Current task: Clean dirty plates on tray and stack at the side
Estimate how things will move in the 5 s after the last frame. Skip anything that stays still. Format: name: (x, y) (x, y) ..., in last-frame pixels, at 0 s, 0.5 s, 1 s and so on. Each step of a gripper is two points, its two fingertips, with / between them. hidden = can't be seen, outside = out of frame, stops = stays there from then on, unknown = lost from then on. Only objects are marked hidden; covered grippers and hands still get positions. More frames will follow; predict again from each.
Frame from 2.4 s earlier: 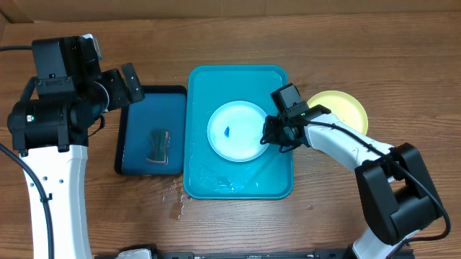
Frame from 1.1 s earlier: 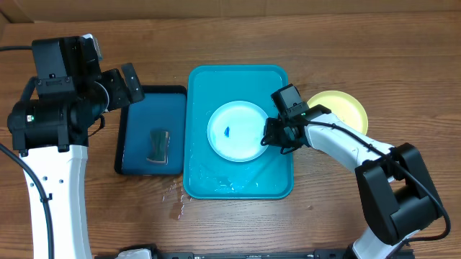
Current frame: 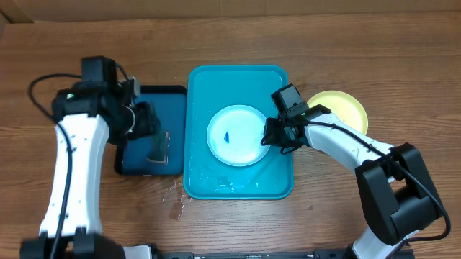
dark green sponge: (158, 146) (158, 146) (158, 146) (158, 146) (158, 146) (158, 146) (158, 146) (157, 146) (154, 138) (150, 130) (150, 129)
robot's left gripper: (138, 132)/(159, 126) (159, 138)/(172, 136) (154, 146)/(166, 145) (151, 142)/(166, 141) (151, 141)/(166, 140) (149, 141)/(164, 140) (153, 147)/(163, 145) (158, 144)/(158, 144) (149, 124)/(149, 123) (150, 119)/(151, 119) (151, 129)/(160, 127)

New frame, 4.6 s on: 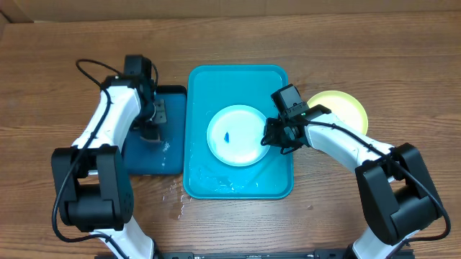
robot's left gripper: (152, 124)/(152, 124) (151, 128)/(161, 127) (155, 132)/(158, 131) (153, 126)/(153, 126) (146, 114)/(147, 114) (150, 122)/(150, 122) (151, 124)/(151, 124) (151, 124)/(151, 124) (151, 127)/(151, 127) stops

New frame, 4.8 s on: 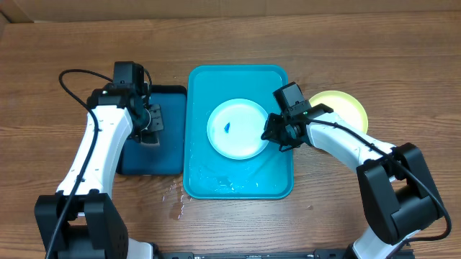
dark green sponge: (150, 132) (168, 111) (211, 110) (225, 126) (230, 118) (233, 118) (234, 116) (230, 120) (225, 124) (220, 127) (225, 132)
robot's left gripper: (149, 128)/(150, 128) (148, 115)/(148, 115) (209, 110)/(209, 110) (224, 122)/(224, 122) (228, 115)/(228, 115) (233, 113)/(233, 113) (233, 113)/(234, 113) (225, 119)/(225, 119) (222, 121)/(222, 121) (221, 123)/(221, 123) (224, 132)/(224, 132)

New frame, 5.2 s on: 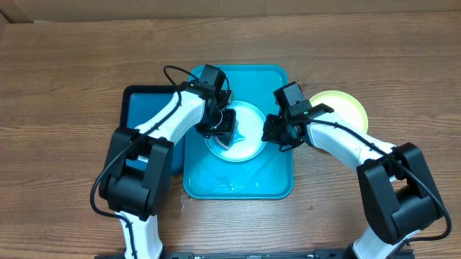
dark green sponge: (227, 134) (233, 124) (220, 133) (233, 133) (242, 121) (231, 118) (227, 127) (229, 131) (233, 133) (238, 136) (234, 129)
robot's left gripper: (230, 133)/(230, 133) (229, 112)/(229, 111) (221, 131)/(221, 131) (239, 134)/(239, 134) (242, 115)/(242, 115) (230, 118)/(231, 118) (227, 126)/(227, 126) (236, 123)/(236, 123) (223, 122)/(223, 122) (236, 135)/(236, 135) (241, 117)/(241, 117)

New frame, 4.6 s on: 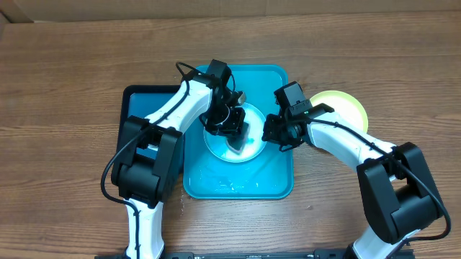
dark green sponge: (239, 137) (232, 126) (226, 120) (227, 131) (232, 138) (193, 131) (162, 129) (164, 141) (168, 149) stops
robot's left gripper: (243, 136)/(243, 136) (235, 115)/(235, 115) (228, 117)/(228, 117) (227, 132)/(227, 132) (245, 138)/(245, 138) (196, 114)/(196, 114) (163, 123)/(163, 123) (166, 138)/(166, 138) (158, 146)/(176, 143) (131, 114)/(158, 102) (87, 125)/(114, 98)

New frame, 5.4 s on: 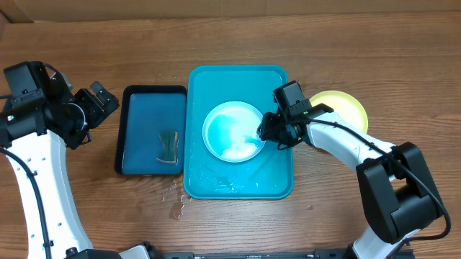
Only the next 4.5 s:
light blue plate: (233, 132) (233, 131) (232, 131) (232, 131) (228, 132) (228, 132) (228, 132) (228, 132) (227, 131) (223, 124)
robot's right gripper: (259, 132)/(272, 135) (262, 127)/(267, 129) (263, 127)/(267, 128) (264, 125)/(267, 126) (262, 126)/(263, 126) (267, 125)/(267, 125) (264, 109)/(272, 110) (259, 126)/(266, 126) (257, 127)/(261, 127) (258, 128)/(258, 128)

